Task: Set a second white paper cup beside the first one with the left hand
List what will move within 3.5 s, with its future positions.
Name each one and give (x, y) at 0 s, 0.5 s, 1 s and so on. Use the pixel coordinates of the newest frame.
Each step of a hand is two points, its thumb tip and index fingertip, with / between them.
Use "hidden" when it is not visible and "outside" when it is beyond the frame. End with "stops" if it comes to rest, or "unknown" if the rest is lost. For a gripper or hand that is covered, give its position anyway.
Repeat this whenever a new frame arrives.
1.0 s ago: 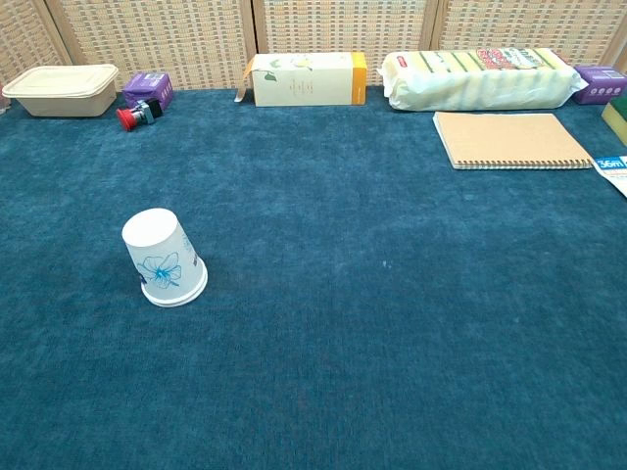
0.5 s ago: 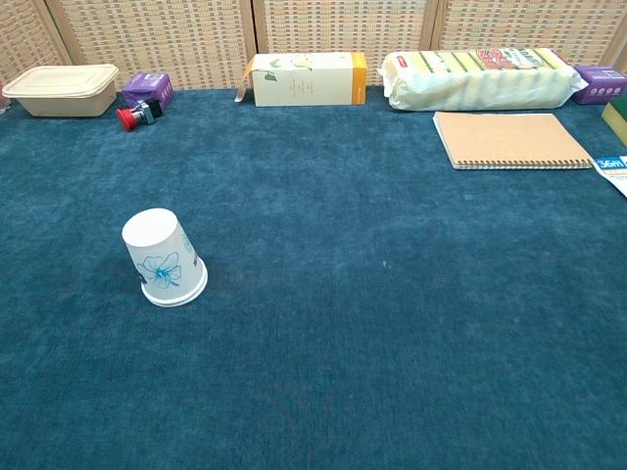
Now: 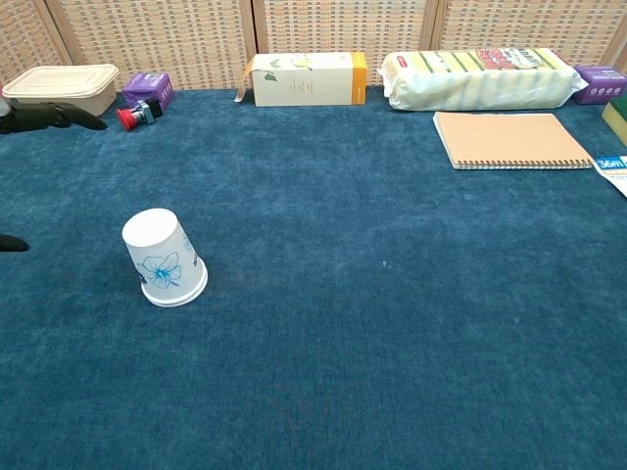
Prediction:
white paper cup with blue flower: (165, 257) (165, 257) (164, 257) (161, 250) (136, 212) (78, 149) (82, 221) (108, 247)
left robot hand: (28, 247)/(107, 126) (88, 256)/(151, 177) (115, 260)/(166, 201) (125, 249)/(163, 205) (95, 210)/(134, 165) (24, 147)/(69, 94) (40, 219)/(77, 177) (74, 245)/(107, 205)

